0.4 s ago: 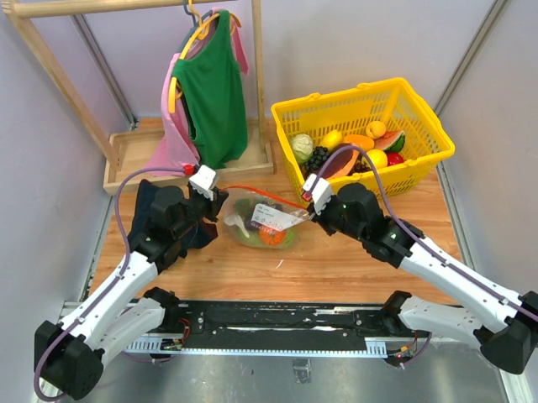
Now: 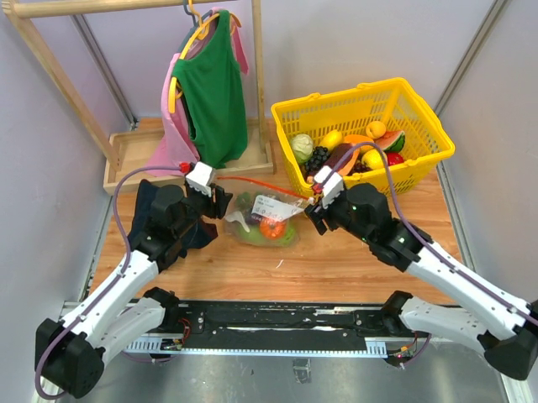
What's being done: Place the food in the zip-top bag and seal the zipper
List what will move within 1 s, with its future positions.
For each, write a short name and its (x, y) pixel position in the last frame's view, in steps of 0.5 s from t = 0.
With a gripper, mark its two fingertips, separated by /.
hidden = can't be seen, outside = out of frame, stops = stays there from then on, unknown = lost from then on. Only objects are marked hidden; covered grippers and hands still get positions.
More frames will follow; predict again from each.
robot's left gripper: (215, 185)/(232, 193) (189, 181)/(218, 187) (145, 196)/(174, 196)
robot's right gripper: (307, 211)/(323, 194) (369, 198)/(408, 186) (409, 211)/(451, 210)

